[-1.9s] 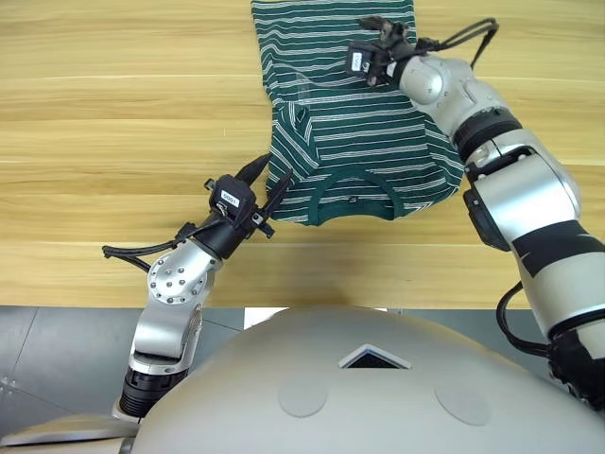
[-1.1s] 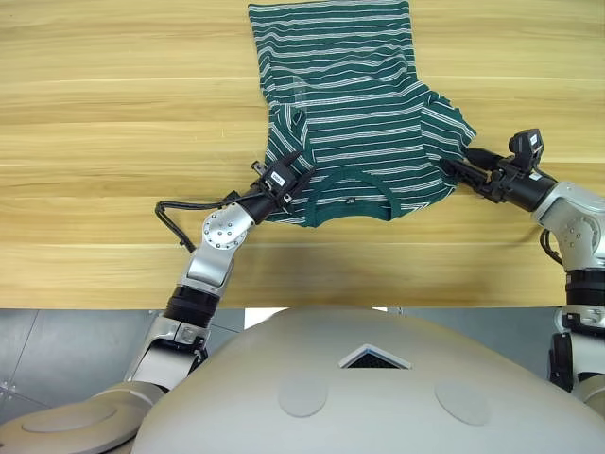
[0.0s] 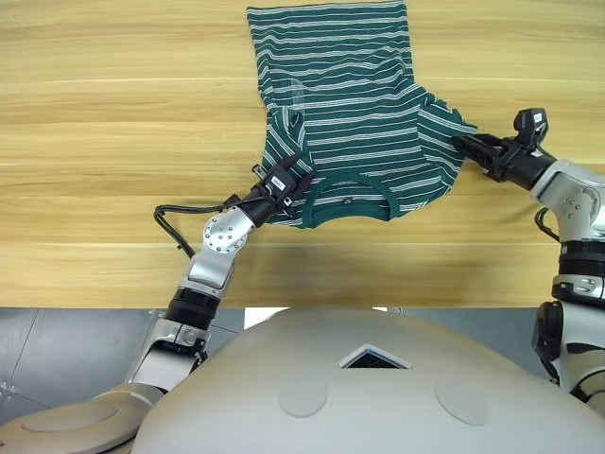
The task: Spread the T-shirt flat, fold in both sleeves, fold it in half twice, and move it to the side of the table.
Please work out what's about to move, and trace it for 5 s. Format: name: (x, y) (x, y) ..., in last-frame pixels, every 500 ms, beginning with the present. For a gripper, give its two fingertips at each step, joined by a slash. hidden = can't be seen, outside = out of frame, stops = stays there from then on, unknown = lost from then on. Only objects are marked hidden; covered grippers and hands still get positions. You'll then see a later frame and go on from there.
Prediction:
green striped T-shirt: (348, 118) (346, 118) (344, 117) (340, 113) (337, 116) (330, 134) (324, 146) (327, 146) (328, 148) (343, 167) (355, 149)
left gripper: (302, 152)/(316, 170) (303, 152)/(317, 170) (309, 151)/(322, 169) (315, 150)/(329, 170) (319, 162)/(334, 182) (297, 185)/(307, 203) (169, 131)/(192, 165) (235, 168)/(242, 200) (264, 197)/(264, 215) (262, 218)/(260, 228) (264, 150)/(262, 161)
right gripper: (470, 134)/(451, 140) (460, 134)/(447, 138) (433, 134)/(426, 140) (401, 156)/(395, 163) (395, 158)/(389, 181) (445, 125)/(434, 154) (420, 187)/(425, 224) (401, 187)/(409, 215) (394, 192)/(399, 205) (426, 215)/(432, 223) (451, 151)/(456, 162)

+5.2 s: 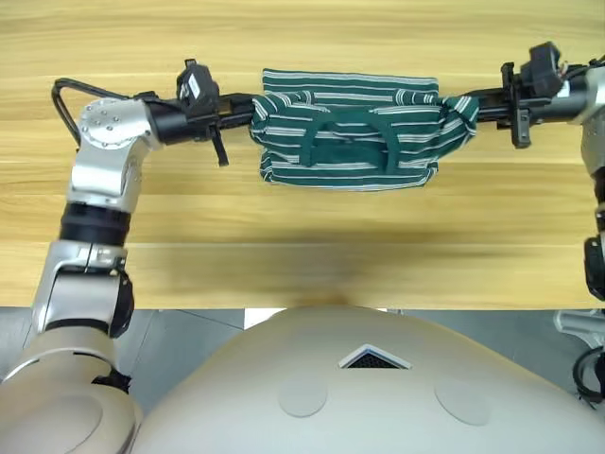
green striped T-shirt: (356, 129) (354, 116) (354, 113) (354, 113) (352, 107) (353, 103) (356, 100) (357, 98) (356, 98) (354, 98) (349, 95)
left gripper: (267, 99)/(266, 111) (280, 86)/(281, 96) (259, 75)/(277, 89) (279, 79)/(310, 119) (308, 106)/(342, 135) (319, 116)/(351, 142) (326, 121)/(355, 148) (327, 119)/(354, 148) (305, 92)/(335, 125) (294, 78)/(324, 113) (300, 83)/(324, 115)
right gripper: (454, 99)/(456, 113) (436, 97)/(436, 112) (472, 91)/(455, 128) (429, 96)/(423, 149) (408, 84)/(401, 134) (405, 63)/(398, 98) (404, 40)/(397, 59) (401, 30)/(394, 39) (395, 65)/(382, 95) (389, 84)/(373, 127) (386, 79)/(369, 122)

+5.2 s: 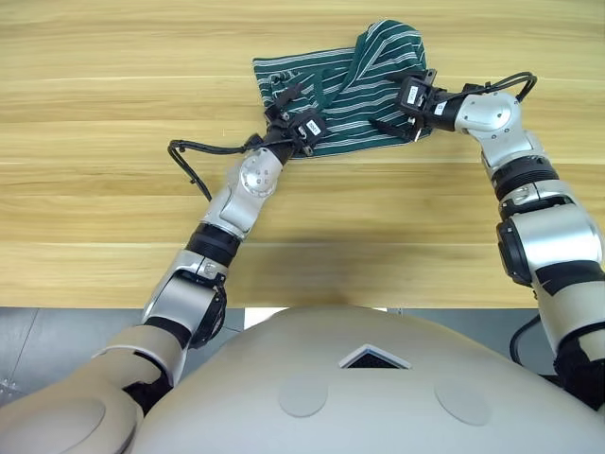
green striped T-shirt: (347, 95) (350, 103) (352, 112) (393, 126) (436, 137) (360, 139) (329, 129) (337, 117) stops
left gripper: (302, 85)/(324, 116) outside outside outside (273, 33)/(311, 58) (243, 34)/(287, 62) (219, 56)/(261, 93) (220, 98)/(249, 145) (268, 140)/(269, 185) (294, 153)/(287, 184) (296, 162)/(291, 173)
right gripper: (385, 77)/(368, 120) (379, 89)/(368, 134) (374, 101)/(369, 148) (398, 100)/(388, 142) (429, 97)/(408, 127) (344, 96)/(327, 131) (353, 93)/(341, 139) (417, 98)/(409, 149) (413, 115)/(411, 164) (397, 140)/(396, 172) (393, 163)/(393, 173)

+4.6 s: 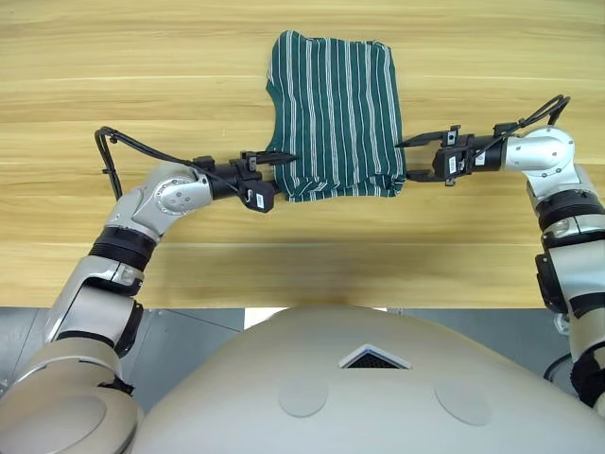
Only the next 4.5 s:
green striped T-shirt: (336, 118) (336, 116) (337, 115) (338, 114) (338, 113) (338, 108) (350, 105) (412, 99) (473, 94) (523, 90)
left gripper: (297, 157)/(288, 184) (296, 164)/(291, 170) (293, 131)/(290, 138) (290, 98)/(288, 106) (285, 79)/(287, 89) (254, 54)/(278, 68) (196, 3)/(249, 3) (164, 21)/(216, 20) (133, 38)/(184, 37) (108, 52)/(158, 50)
right gripper: (394, 146)/(394, 174) (392, 167)/(393, 173) (397, 135)/(398, 143) (402, 102)/(402, 112) (408, 70)/(403, 85) (416, 29)/(398, 61) (323, 87)/(320, 126) outside outside outside

